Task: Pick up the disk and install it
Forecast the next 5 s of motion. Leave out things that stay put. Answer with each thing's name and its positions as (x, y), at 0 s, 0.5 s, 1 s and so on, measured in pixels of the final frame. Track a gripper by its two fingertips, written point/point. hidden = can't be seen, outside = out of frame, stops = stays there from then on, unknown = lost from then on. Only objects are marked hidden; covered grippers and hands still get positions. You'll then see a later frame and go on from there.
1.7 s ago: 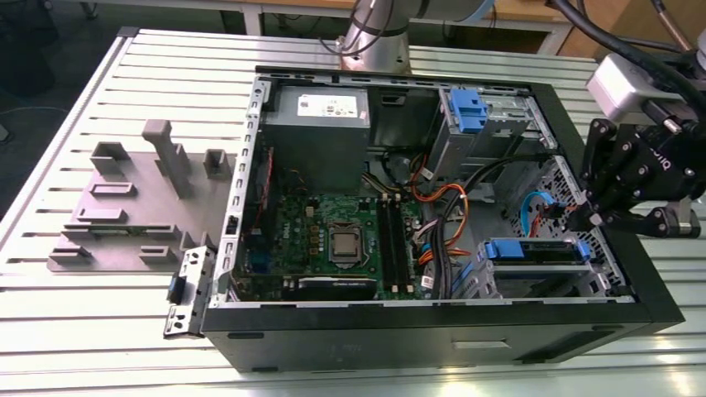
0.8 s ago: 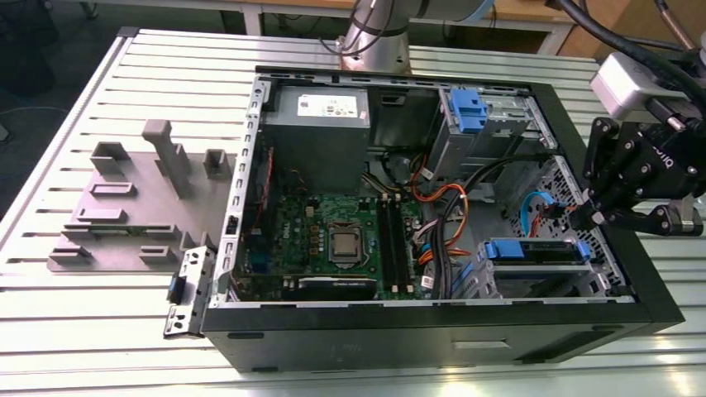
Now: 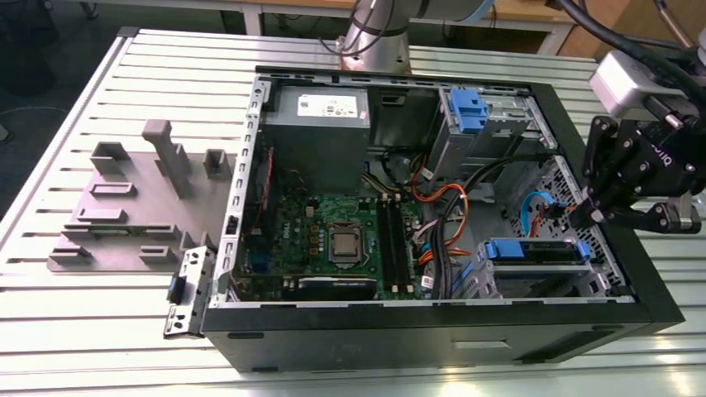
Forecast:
gripper: (580, 223)/(580, 223) (578, 217)/(578, 218) (576, 211)/(576, 212) (579, 210)/(579, 210) (585, 212)/(585, 213) (587, 214)/(587, 215) (585, 211)/(586, 211) (583, 205)/(583, 206) (584, 207)/(585, 208) stops

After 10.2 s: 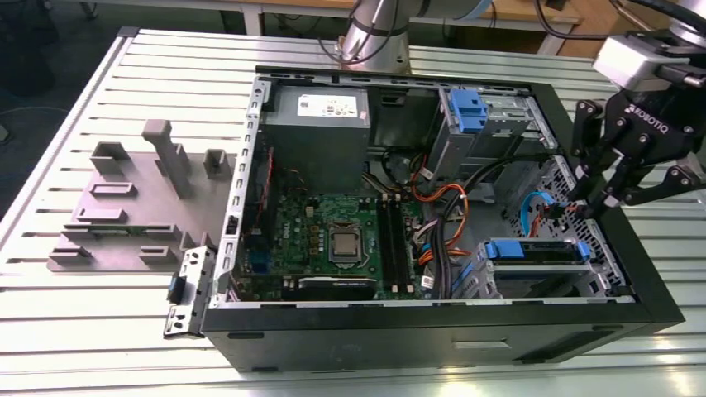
gripper: (578, 200)/(593, 215) (574, 200)/(589, 215) (575, 200)/(590, 215) (576, 202)/(592, 217) (576, 204)/(591, 219) (576, 205)/(591, 218) (581, 209)/(586, 214) (584, 206)/(589, 211) (581, 206)/(586, 211) (575, 208)/(580, 212) (570, 207)/(575, 212)

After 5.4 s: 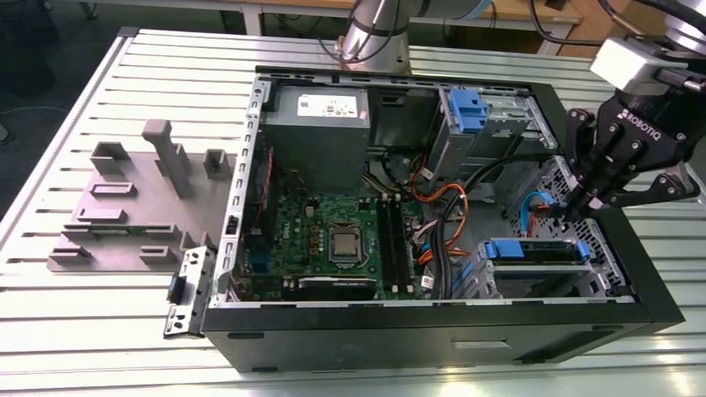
black power cable connector: (565, 214) (566, 218) (567, 222) (566, 226) (564, 229) (564, 232) stops
gripper: (571, 211)/(576, 216) (573, 216)/(578, 221) (576, 222)/(580, 228) (571, 226)/(576, 231) (569, 230)/(574, 235) (569, 232)/(574, 237) (569, 232)/(574, 238) (569, 233)/(573, 238) stops

